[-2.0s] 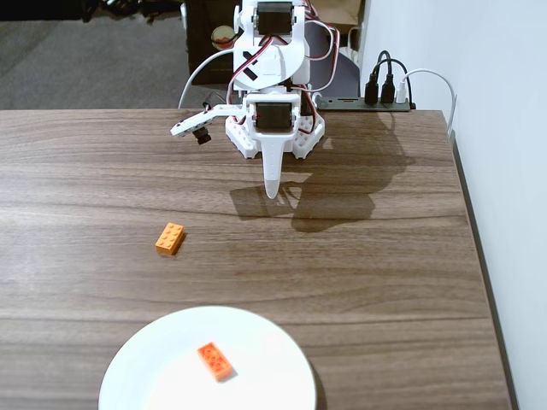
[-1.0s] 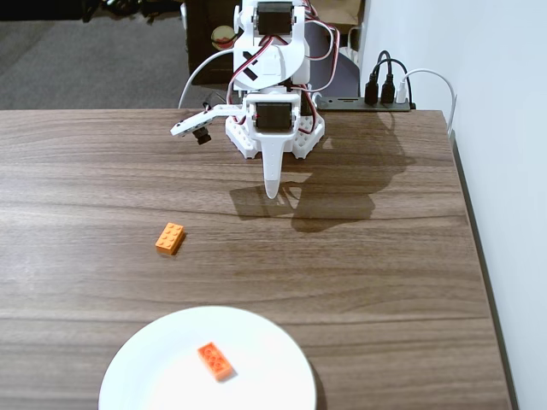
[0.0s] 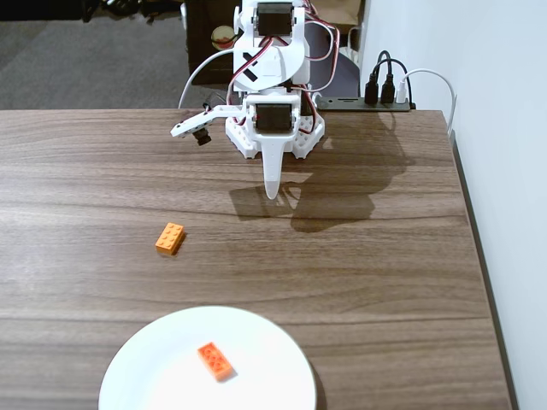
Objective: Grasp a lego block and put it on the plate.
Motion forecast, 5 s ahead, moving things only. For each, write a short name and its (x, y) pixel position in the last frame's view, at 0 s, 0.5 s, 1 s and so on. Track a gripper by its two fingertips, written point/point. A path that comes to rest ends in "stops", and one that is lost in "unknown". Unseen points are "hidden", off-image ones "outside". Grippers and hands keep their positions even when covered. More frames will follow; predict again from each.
gripper: (272, 198)/(272, 198) (254, 198)/(254, 198) (232, 188)/(232, 188) (218, 175)/(219, 176) (193, 160)/(193, 160) (151, 159)/(151, 160) (131, 179)/(131, 179) (134, 195)/(134, 195) (143, 205)/(143, 205) (146, 208)/(173, 216) (145, 208)/(195, 223)

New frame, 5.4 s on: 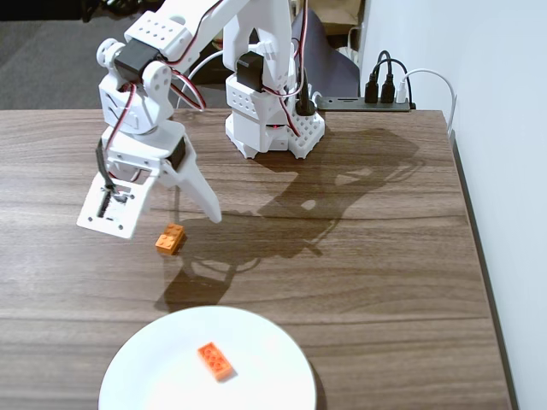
orange lego brick: (170, 238) (170, 238) (170, 238) (169, 238) (161, 237) (159, 237) (176, 239) (198, 242) (210, 249) (223, 274) (242, 304)
gripper: (148, 216)/(201, 229) (153, 232)/(205, 244) (155, 236)/(201, 247) (154, 237)/(180, 244) (153, 238)/(163, 241) (153, 239)/(162, 241) (156, 241)/(166, 243) (183, 244)/(194, 246) (210, 249)/(222, 250) (212, 275)/(223, 278) (249, 311)/(261, 314)

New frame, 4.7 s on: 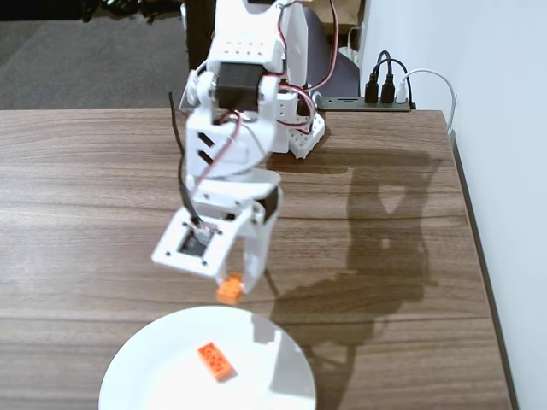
orange lego brick: (231, 289) (250, 314) (234, 320) (244, 375) stops
gripper: (227, 291)/(239, 293) (246, 316)/(257, 319) (229, 323)/(241, 326) (220, 322)/(251, 331) (222, 313)/(254, 322) (225, 279)/(230, 280) (233, 243)/(233, 244) (252, 207)/(252, 207) (259, 190)/(259, 190) (263, 186)/(263, 186) (266, 197)/(266, 197)

